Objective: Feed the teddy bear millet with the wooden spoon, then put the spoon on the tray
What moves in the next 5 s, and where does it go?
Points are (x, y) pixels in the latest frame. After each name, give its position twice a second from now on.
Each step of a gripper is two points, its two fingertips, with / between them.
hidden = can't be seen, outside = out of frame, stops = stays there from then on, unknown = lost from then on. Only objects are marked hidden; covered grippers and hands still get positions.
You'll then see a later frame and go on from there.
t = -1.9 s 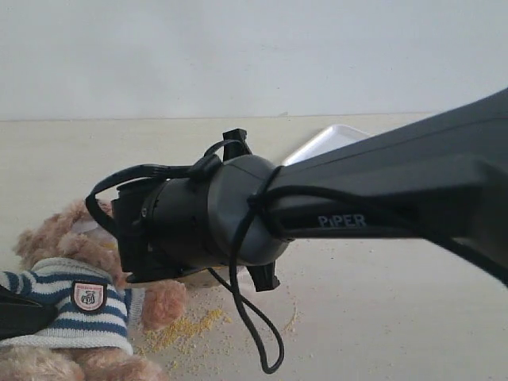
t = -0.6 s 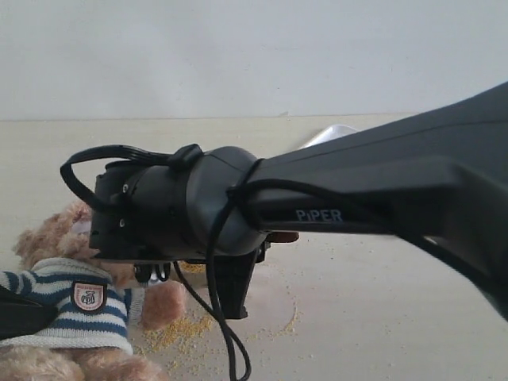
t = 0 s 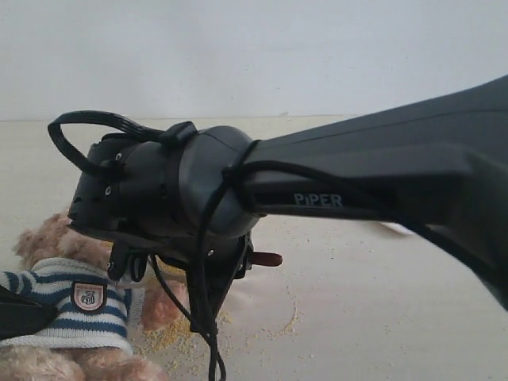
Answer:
dark wooden spoon: (224, 249) (232, 246) (226, 243) (201, 241) (186, 236) (177, 230) (168, 225) hidden hidden hidden hidden
robot's right gripper: (246, 267)/(248, 253) (256, 258)/(260, 245) (255, 253)/(261, 241) (233, 248)/(240, 234) (209, 266)/(214, 250) (182, 241)/(186, 226) (196, 245)/(197, 229) (184, 246)/(185, 229) (178, 234)/(180, 217) (178, 208)/(181, 191) (208, 198)/(214, 183)

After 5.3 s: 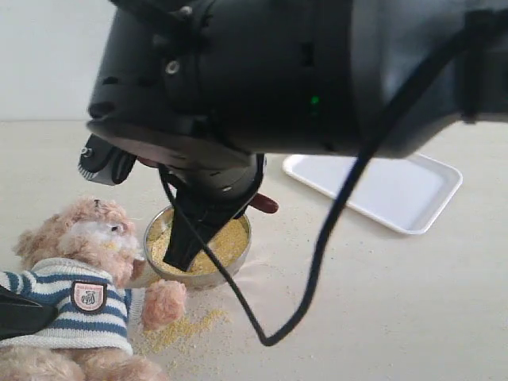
dark wooden spoon: (205, 179) (252, 183) hidden hidden (246, 219) hidden hidden hidden hidden (233, 249) (235, 252)
robot's right gripper: (233, 200)/(240, 186) (269, 203)/(276, 188) (277, 182)/(281, 166) (283, 187)/(281, 173) (268, 216)/(264, 204) (250, 235)/(248, 221) (258, 242)/(256, 228) (265, 226)/(263, 214) (264, 249)/(262, 236) (260, 260)/(260, 247) (257, 261)/(258, 247)

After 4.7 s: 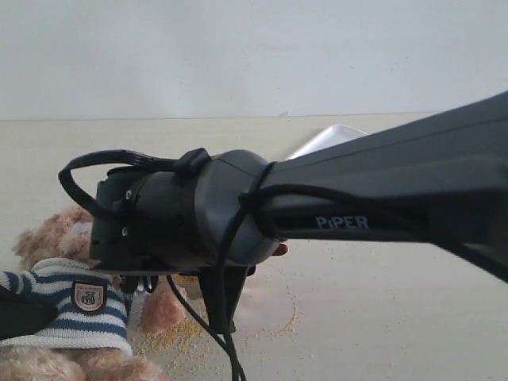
dark wooden spoon: (233, 249) (237, 253) (244, 242) (241, 234) (217, 233) (194, 237) hidden hidden hidden (337, 169) (351, 164)
robot's right gripper: (251, 259)/(251, 245) (256, 269)/(257, 255) (261, 256)/(264, 242) (262, 255)/(266, 241) (254, 251)/(259, 237) (202, 248)/(207, 232) (182, 251)/(185, 235) (180, 248)/(179, 232) (191, 244)/(195, 227) (346, 198)/(358, 189) (364, 173)/(375, 170)

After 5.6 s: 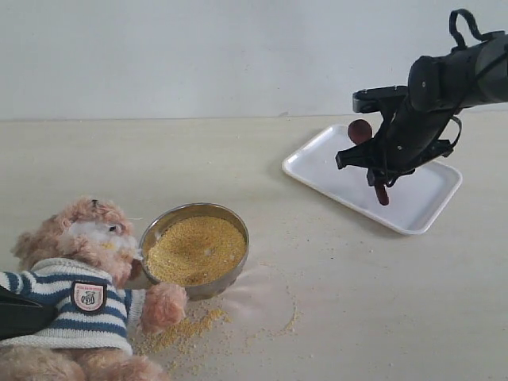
robot's right gripper: (369, 182)/(379, 181) (365, 186)/(375, 185) (359, 181)/(381, 178) (400, 146)/(401, 146) (420, 238)/(421, 238) (429, 207)/(431, 207) outside outside outside outside outside

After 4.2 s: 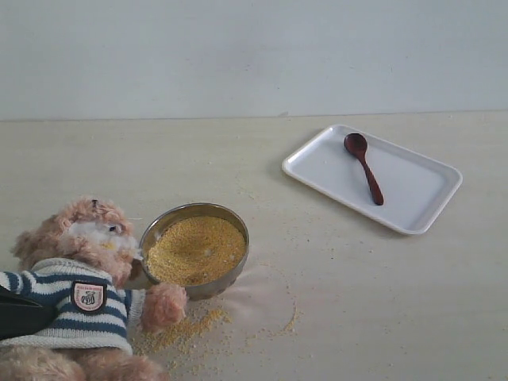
teddy bear in striped sweater: (81, 302) (81, 302) (81, 300) (60, 298) (43, 297) (48, 297) (44, 292) stops
robot's left gripper: (46, 333)/(63, 318) (46, 333)/(63, 318) (46, 333)/(63, 317) (25, 329)/(45, 314) outside/(11, 297) (13, 318)/(35, 306) outside/(19, 299) outside/(21, 288) outside outside outside

